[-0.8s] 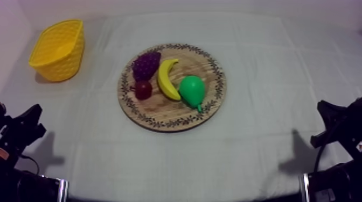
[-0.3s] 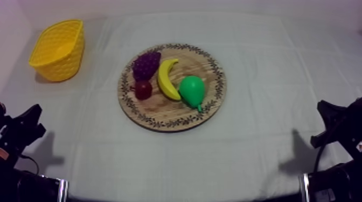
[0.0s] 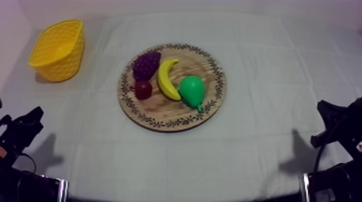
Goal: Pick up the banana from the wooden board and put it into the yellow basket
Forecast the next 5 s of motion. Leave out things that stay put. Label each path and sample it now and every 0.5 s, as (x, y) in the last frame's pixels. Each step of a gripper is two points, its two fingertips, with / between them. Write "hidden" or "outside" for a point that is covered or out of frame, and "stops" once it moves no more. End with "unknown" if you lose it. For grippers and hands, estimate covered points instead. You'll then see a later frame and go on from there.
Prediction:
robot's left gripper: (41, 111)/(41, 111) (41, 103)/(41, 103) (33, 77)/(33, 76) (46, 51)/(46, 50) (96, 38)/(96, 38) (145, 39)/(145, 39) (141, 37)/(155, 33) (140, 53)/(168, 46) (152, 75)/(178, 70) (156, 80)/(180, 76) (158, 79)/(173, 77)

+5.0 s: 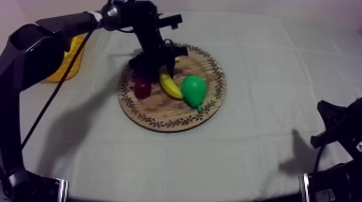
yellow toy banana: (167, 78) (166, 71) (163, 59) (147, 31) (100, 27) (64, 34) (51, 43) (48, 47) (49, 50) (53, 52) (55, 54)
green toy pear: (194, 91) (192, 91) (189, 92) (183, 94) (185, 93) (190, 92) stops
robot's left gripper: (158, 79)/(173, 77) (161, 77)/(173, 75) (152, 60)/(165, 57) (137, 33)/(152, 28) (91, 31)/(103, 26) (56, 37)/(66, 32) (44, 47)/(54, 42) (43, 53)/(58, 45) (40, 48)/(47, 44) (44, 41)/(44, 41) (45, 80)/(45, 80)

